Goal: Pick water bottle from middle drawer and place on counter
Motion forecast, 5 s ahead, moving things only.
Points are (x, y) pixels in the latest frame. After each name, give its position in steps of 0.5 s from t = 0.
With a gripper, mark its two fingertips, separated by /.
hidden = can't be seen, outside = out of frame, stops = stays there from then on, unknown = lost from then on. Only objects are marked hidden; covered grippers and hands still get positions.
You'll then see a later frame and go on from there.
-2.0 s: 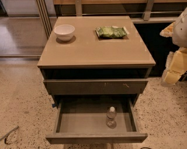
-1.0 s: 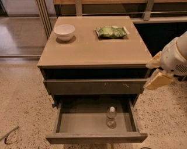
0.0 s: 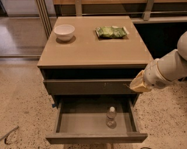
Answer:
robot gripper with yellow fingers: (130, 88)/(130, 86) (129, 97)/(129, 95) (125, 108)/(125, 106) (123, 117)/(123, 114) (123, 120)/(123, 116) (124, 120)/(124, 116) (123, 122)/(124, 112) (121, 128)/(124, 106) (119, 133)/(124, 100) (116, 131)/(121, 101) (110, 129)/(115, 101)

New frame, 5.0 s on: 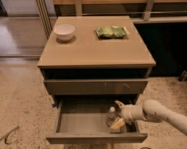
clear plastic water bottle: (111, 117) (111, 117) (111, 118) (110, 119) (109, 118) (103, 102) (102, 95) (102, 90) (106, 69) (106, 66) (107, 57)
robot gripper with yellow fingers: (110, 129)/(115, 101) (107, 127)/(111, 102) (107, 123)/(109, 106) (106, 119)/(108, 108) (104, 118)/(106, 107) (97, 102)/(100, 90) (94, 95)/(98, 83) (95, 89)/(98, 77) (98, 68)/(103, 55) (98, 65)/(104, 52) (100, 53)/(106, 43)

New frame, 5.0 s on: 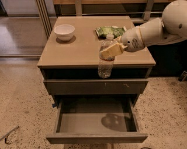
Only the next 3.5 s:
clear plastic water bottle: (107, 57) (107, 46) (108, 40) (108, 39) (107, 41) (106, 43) stops
robot gripper with yellow fingers: (100, 53)/(106, 43) (101, 42)/(106, 32) (101, 36)/(106, 26) (101, 34)/(106, 24) (100, 36)/(105, 26) (99, 38)/(104, 29) stops

